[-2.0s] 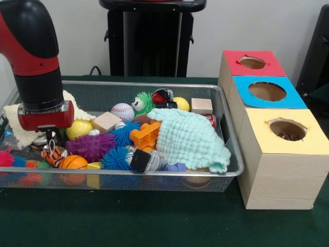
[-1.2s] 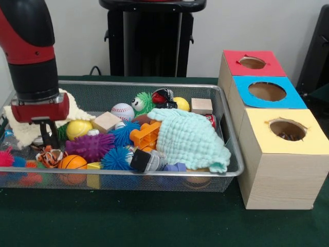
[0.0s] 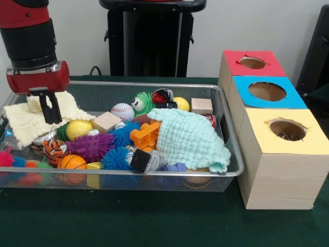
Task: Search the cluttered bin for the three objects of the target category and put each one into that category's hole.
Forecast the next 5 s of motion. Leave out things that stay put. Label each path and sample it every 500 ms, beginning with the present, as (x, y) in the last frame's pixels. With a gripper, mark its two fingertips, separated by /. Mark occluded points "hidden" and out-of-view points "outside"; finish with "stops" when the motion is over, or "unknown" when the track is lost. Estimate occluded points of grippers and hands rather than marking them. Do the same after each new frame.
gripper: (52, 124)/(52, 124) (70, 122)/(50, 125) (66, 127)/(46, 130) (65, 147)/(43, 150) (63, 158)/(61, 159) (52, 160)/(52, 160) (64, 159)/(44, 162) (66, 159)/(46, 162) (75, 160)/(54, 163) (69, 159)/(49, 162) (55, 156)/(35, 158)

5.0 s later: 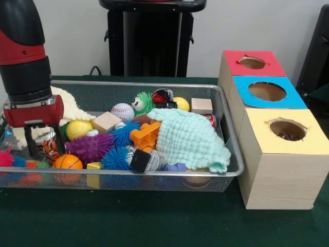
gripper: (55, 156)/(35, 158) (44, 157)/(44, 157) (45, 157)/(45, 157) (46, 137)/(46, 137) (46, 127)/(46, 127) (60, 124)/(40, 126) (69, 132)/(50, 135) (82, 137)/(64, 141) (75, 137)/(57, 140) (69, 138)/(50, 141) (66, 152)/(47, 155)

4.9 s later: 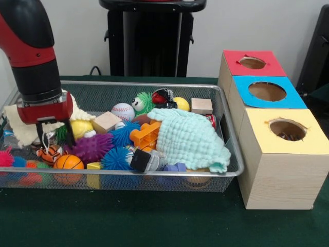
orange striped plush tiger: (51, 154) (51, 155) (50, 155) (54, 150) (55, 121) (65, 108) (78, 105) (98, 153) (91, 153) stops
purple spiky rubber toy: (90, 147) (91, 147) (88, 145) (89, 147) (74, 135) (82, 127) (92, 121) (89, 120) (93, 137) stops
gripper: (66, 149)/(47, 152) (65, 160)/(47, 163) (55, 161)/(55, 161) (57, 145)/(57, 145) (56, 114)/(56, 114) (68, 101)/(68, 101) (80, 93)/(80, 93) (83, 79)/(83, 79) (86, 67)/(86, 67) (100, 70)/(92, 70) (114, 72)/(94, 73)

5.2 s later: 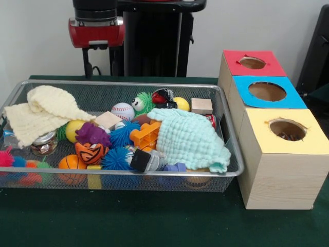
orange striped plush tiger: (91, 153) (91, 153) (91, 153) (91, 153) (91, 153) (90, 155) (92, 155) (94, 156) (94, 146) (103, 108) (145, 60)
purple spiky rubber toy: (93, 137) (93, 137) (93, 137) (93, 137) (93, 137) (93, 138) (94, 138) (96, 139) (95, 141) (93, 144) (93, 144)
gripper: (108, 81)/(88, 83) (96, 103)/(74, 105) (97, 124)/(76, 126) (96, 133)/(75, 135) (95, 141)/(75, 143) (91, 153)/(70, 155) (94, 154)/(73, 155) (81, 154)/(81, 154) (81, 144)/(81, 144) (90, 96)/(90, 96) (138, 47)/(138, 47)

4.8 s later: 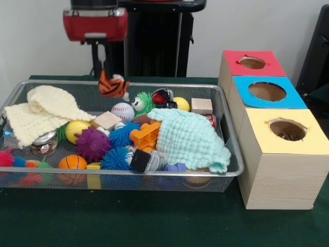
orange striped plush tiger: (113, 86) (177, 37) (235, 17) (233, 36) (227, 44) (227, 42) (233, 39) (242, 38) (247, 40) (244, 49) (242, 52)
gripper: (104, 75)/(104, 75) (177, 22)/(177, 22) (226, 12)/(226, 12) (223, 32)/(223, 32) (215, 40)/(215, 40) (218, 37)/(218, 37) (225, 34)/(225, 34) (235, 33)/(235, 33) (240, 35)/(240, 35) (233, 45)/(233, 45) (232, 51)/(232, 51)

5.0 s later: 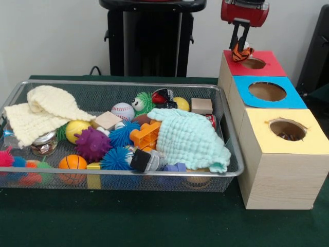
orange striped plush tiger: (242, 52) (246, 50) (264, 50) (259, 58) (244, 66) (247, 66) (264, 62) (263, 61) (253, 62) stops
gripper: (232, 51)/(232, 51) (238, 47)/(238, 47) (260, 42)/(260, 42) (249, 53)/(249, 53) (227, 63)/(227, 63) (233, 63)/(233, 63) (255, 59)/(255, 59) (252, 57)/(252, 57) (239, 59)/(239, 59) (241, 59)/(241, 59) (243, 58)/(243, 58)

